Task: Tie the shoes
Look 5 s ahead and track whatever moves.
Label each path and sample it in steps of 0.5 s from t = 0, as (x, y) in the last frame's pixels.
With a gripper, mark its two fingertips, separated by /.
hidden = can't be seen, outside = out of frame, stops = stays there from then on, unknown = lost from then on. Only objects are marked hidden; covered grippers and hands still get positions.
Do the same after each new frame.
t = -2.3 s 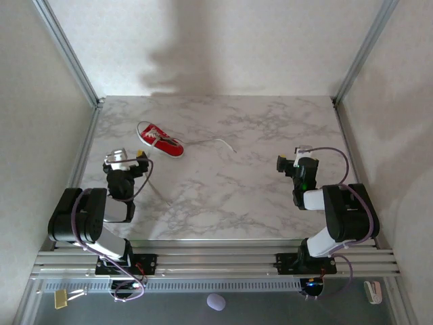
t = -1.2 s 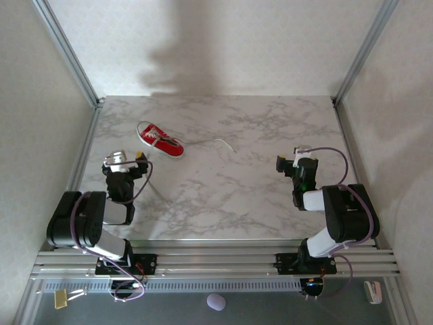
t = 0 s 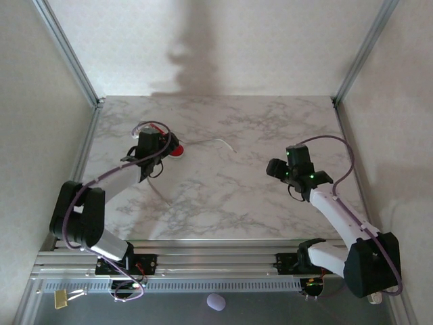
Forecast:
red sneaker: (160, 139) (160, 139) (160, 139) (170, 144) (184, 156) (183, 157) (183, 158) (183, 158) (193, 153) (221, 160) (227, 166)
white shoelace: (169, 150) (169, 150) (169, 150) (176, 153) (186, 158) (186, 159) (186, 159) (186, 159) (194, 154) (216, 161) (222, 166)
robot's left gripper: (155, 151)/(172, 139) (162, 149)/(171, 141) (164, 148)/(169, 144) (173, 146)/(173, 146) (180, 159)/(180, 159) (178, 162)/(178, 162) (178, 163)/(178, 163) (179, 163)/(179, 163) (192, 155)/(192, 155) (220, 160)/(220, 160) (222, 171)/(229, 170)
robot's right gripper: (272, 167)/(288, 173) (275, 167)/(291, 174) (277, 169)/(293, 176) (278, 167)/(295, 173) (249, 165)/(266, 164) (230, 147)/(243, 142) (229, 143)/(241, 137) (235, 142)/(238, 140) (247, 130)/(247, 130) (279, 140)/(279, 140) (285, 163)/(285, 163)

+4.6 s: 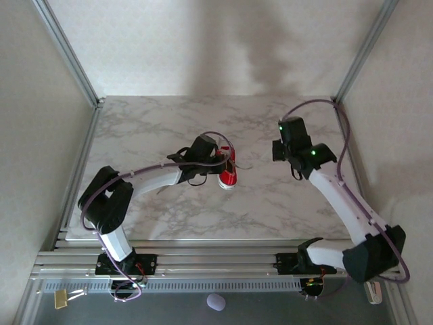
robot's left gripper: (224, 164)/(224, 164) (217, 169)/(229, 169) (175, 156)/(197, 152) (169, 162)/(190, 157) (155, 166)/(174, 158) (145, 176)/(161, 168) (154, 180)/(172, 177) (163, 182)/(176, 181) (174, 177)/(174, 177) (179, 151)/(179, 151) (175, 147)/(175, 147)
robot's right gripper: (284, 145)/(284, 145) (283, 164)/(283, 164) (267, 161)/(267, 161) (252, 157)/(252, 157) (245, 153)/(245, 153) (232, 148)/(232, 148) (239, 152)/(239, 152) (239, 154)/(239, 154) (241, 152)/(241, 152) (232, 148)/(232, 148) (221, 147)/(221, 147)

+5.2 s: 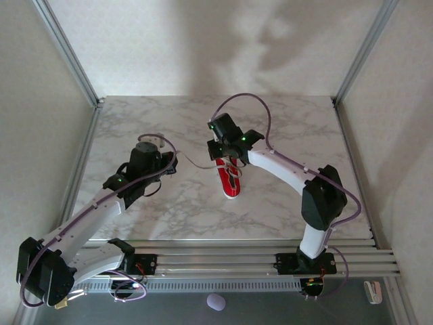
white shoelace: (214, 162) (214, 163) (215, 160) (216, 161) (218, 162) (223, 165) (224, 167) (223, 169) (224, 171) stops
robot's left gripper: (174, 155)/(174, 155) (168, 154)/(168, 154) (181, 126)/(181, 126) (190, 128)/(190, 128) (202, 133)/(202, 133) (226, 135)/(227, 135) (228, 142)/(228, 142) (226, 166)/(226, 166) (241, 175)/(241, 175) (245, 172)/(245, 172) (246, 172)/(246, 172)
robot's right gripper: (215, 147)/(215, 147) (220, 150)/(220, 150) (213, 165)/(213, 165) (198, 176)/(203, 173) (229, 154)/(243, 151) (250, 153)/(262, 154) (256, 160)/(273, 161) (259, 164)/(274, 167) (263, 178)/(275, 182) (245, 194)/(254, 195) (237, 188)/(245, 189)

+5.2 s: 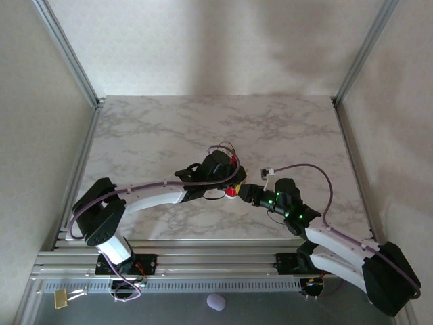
robot's left gripper: (245, 173)/(245, 173) (222, 163)/(235, 157) (197, 154)/(214, 164) (230, 167)/(236, 186) (241, 179)/(242, 182) (241, 178)/(241, 178) (244, 171)/(244, 171) (247, 178)/(247, 178) (246, 182)/(246, 183) (245, 185)/(245, 185) (235, 175)/(240, 188)
robot's right gripper: (237, 187)/(243, 188) (242, 181)/(242, 181) (242, 183)/(242, 183) (240, 188)/(240, 188) (239, 189)/(239, 189) (253, 175)/(266, 174) (248, 170)/(256, 170) (248, 171)/(257, 168) (237, 173)/(245, 169) (235, 174)/(236, 173) (246, 174)/(246, 174)

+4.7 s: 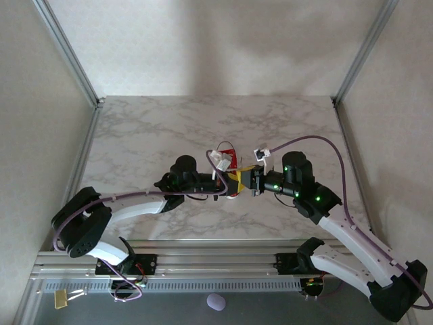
robot's left gripper: (245, 184)/(245, 185) (219, 163)/(230, 173) (217, 163)/(226, 165) (225, 167)/(230, 167) (224, 167)/(228, 167) (229, 172)/(231, 172) (231, 176)/(234, 176) (232, 171)/(237, 171) (231, 170)/(238, 170) (227, 168)/(229, 168) (227, 171)/(230, 171)
robot's right gripper: (237, 173)/(237, 173) (250, 180)/(250, 180) (251, 186)/(251, 186) (245, 186)/(245, 186) (242, 184)/(242, 184) (236, 183)/(236, 183) stops

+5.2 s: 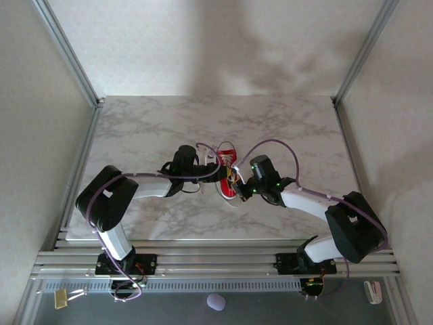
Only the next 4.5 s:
robot's left gripper: (228, 173)/(230, 173) (229, 175)/(232, 175) (231, 174)/(231, 174) (224, 161)/(224, 161) (225, 160)/(225, 160) (226, 161)/(226, 161) (218, 155)/(224, 156) (192, 175)/(202, 174) (195, 178)/(204, 178) (195, 176)/(195, 176)
robot's right gripper: (233, 185)/(233, 185) (232, 186)/(232, 186) (231, 186)/(234, 184) (234, 180)/(242, 173) (225, 174)/(231, 167) (220, 168)/(225, 163) (225, 164)/(225, 164) (231, 169)/(231, 169) (233, 172)/(233, 172) (233, 168)/(233, 168)

